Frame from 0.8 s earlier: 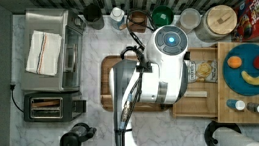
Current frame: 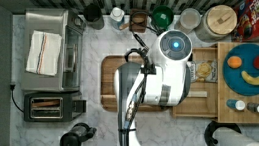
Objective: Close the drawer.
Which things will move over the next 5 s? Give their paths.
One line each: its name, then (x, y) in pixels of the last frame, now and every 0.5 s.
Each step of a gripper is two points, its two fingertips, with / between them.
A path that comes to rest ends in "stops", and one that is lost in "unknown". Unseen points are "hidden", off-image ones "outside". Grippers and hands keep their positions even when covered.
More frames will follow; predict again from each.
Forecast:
wooden drawer with black handle: (194, 82) (194, 82) (194, 82) (194, 82) (194, 82) (194, 82) (194, 82) (195, 82) (199, 82) (203, 82) (216, 82)
bag of potato chips: (200, 71) (200, 71) (200, 71) (200, 71) (200, 71) (200, 71) (200, 71) (201, 71) (205, 71) (208, 71) hidden
pale rectangular stick: (195, 94) (195, 94) (195, 94) (195, 94) (195, 94) (195, 94) (195, 94) (196, 94) (200, 94) (204, 94) (217, 94)
gripper: (154, 67)/(149, 63) (158, 76)/(142, 69) (145, 75)/(133, 74) (137, 72)/(133, 72) (141, 71)/(137, 72) (146, 76)/(143, 77) (149, 84)/(146, 84) (156, 80)/(152, 81) (162, 80)/(159, 80) (168, 78)/(165, 79) (183, 78)/(180, 79)

